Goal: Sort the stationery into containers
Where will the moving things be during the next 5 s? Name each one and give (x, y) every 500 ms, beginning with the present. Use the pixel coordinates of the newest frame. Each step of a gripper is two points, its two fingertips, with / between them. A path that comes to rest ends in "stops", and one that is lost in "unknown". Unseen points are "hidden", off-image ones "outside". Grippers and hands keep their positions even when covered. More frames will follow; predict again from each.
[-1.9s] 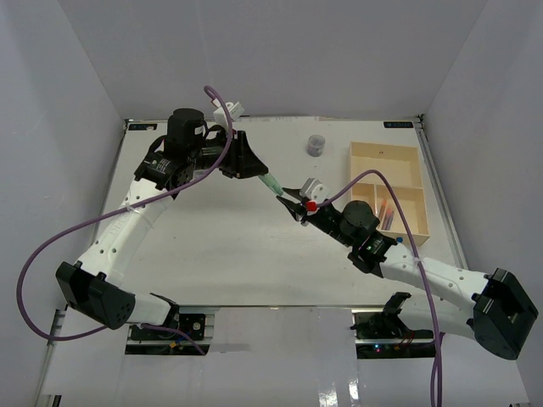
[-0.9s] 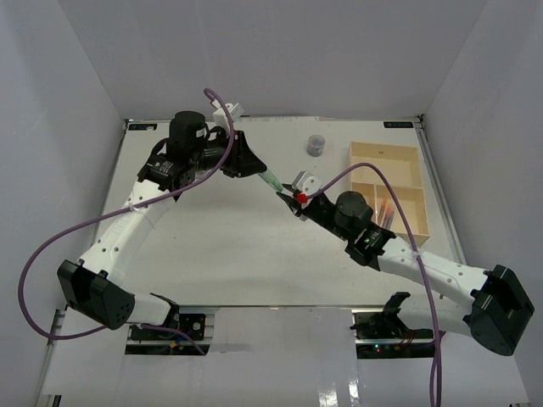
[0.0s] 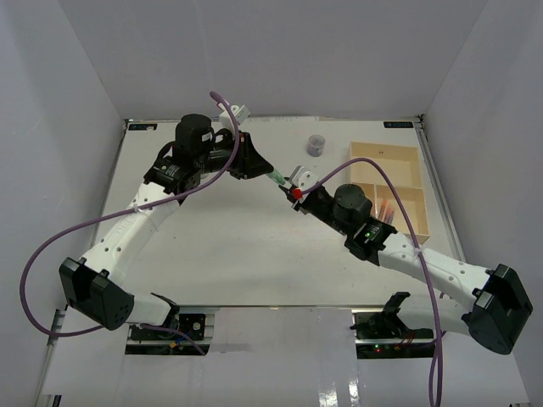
green highlighter: (276, 176) (276, 176) (280, 177) (296, 182) (312, 187) (338, 191) (355, 210) stops
robot's left gripper: (271, 168)/(274, 169) (271, 169)/(274, 170) (271, 167)/(274, 168) (274, 168)/(277, 169) (258, 155)/(278, 160) (216, 161)/(243, 161) (203, 175)/(231, 175) (202, 176)/(230, 175) (203, 177)/(230, 177) stops
robot's right gripper: (278, 183)/(282, 178) (278, 182)/(282, 177) (278, 182)/(282, 177) (280, 190)/(284, 184) (282, 209)/(286, 205) (343, 202)/(348, 201) (357, 216)/(364, 216) (341, 185)/(365, 182) (307, 141)/(331, 133) (303, 143)/(325, 137) (308, 144)/(323, 141)

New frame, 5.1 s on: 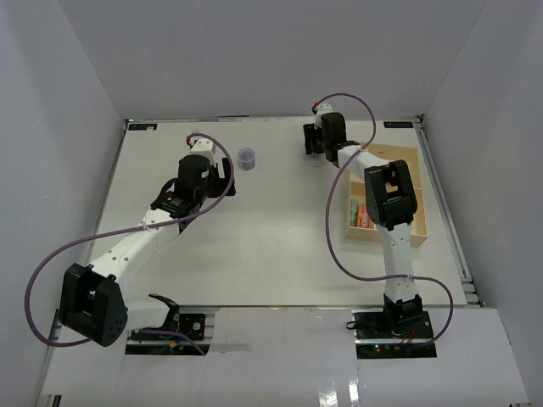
clear jar of purplish clips: (316, 145) hidden hidden hidden hidden hidden (401, 164) stops
robot's right gripper: (307, 145)/(322, 141) (326, 130)/(343, 126) (377, 153)/(395, 155) (391, 165)/(408, 169) (393, 156)/(411, 160) (391, 152)/(414, 156) (323, 121)/(347, 112) (254, 158)/(269, 143) (240, 164)/(255, 151) (239, 166)/(256, 154) (242, 161)/(253, 152)

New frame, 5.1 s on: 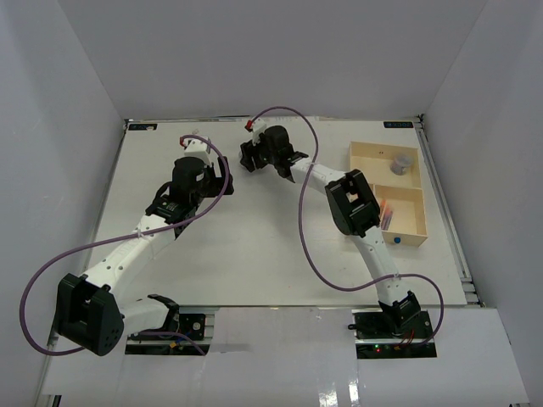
clear jar of bluish clips: (246, 159) (297, 138) hidden hidden (381, 163) stops
clear jar of mixed clips: hidden hidden hidden hidden hidden hidden (201, 167) (201, 166) (251, 181) (300, 208) (302, 209)
robot's left gripper: (203, 177)/(230, 176) (204, 177)/(231, 176) (204, 177)/(231, 176) (204, 178)/(232, 177) (205, 178)/(232, 177) (191, 180)/(216, 172) (190, 174)/(212, 166) (192, 168)/(208, 164) (264, 185)/(281, 190) (295, 204)/(312, 213) (288, 184)/(312, 192)
robot's right gripper: (242, 161)/(254, 153) (293, 141)/(309, 134) (371, 157)/(390, 157) (375, 163)/(391, 165) (373, 151)/(399, 154) (379, 132)/(407, 131) (364, 171)/(390, 170) (360, 172)/(385, 170) (350, 179)/(375, 175) (342, 187)/(366, 180) (327, 198)/(350, 186)

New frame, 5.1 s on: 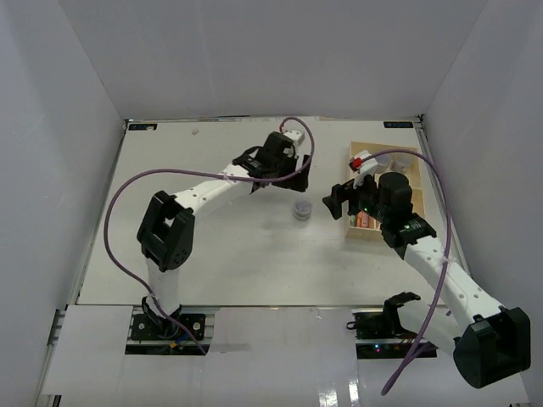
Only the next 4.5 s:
clear jar of mixed clips: (302, 209) (302, 209) (302, 207) (302, 204) hidden (361, 157) stops
robot's left gripper: (280, 178)/(305, 184) (208, 180)/(232, 175) (202, 178)/(224, 170) (200, 178)/(221, 168) (192, 176)/(214, 167) (190, 176)/(213, 166) (190, 175)/(213, 166) (182, 164)/(206, 156) (155, 167)/(184, 162) (145, 203)/(175, 197)
robot's right gripper: (323, 199)/(345, 186) (296, 210)/(315, 196) (292, 214)/(311, 200) (297, 207)/(311, 197) (358, 149)/(377, 148) (358, 157)/(375, 158) (355, 147)/(380, 149) (390, 114)/(423, 115) (414, 173)/(452, 175) (405, 203)/(440, 203)

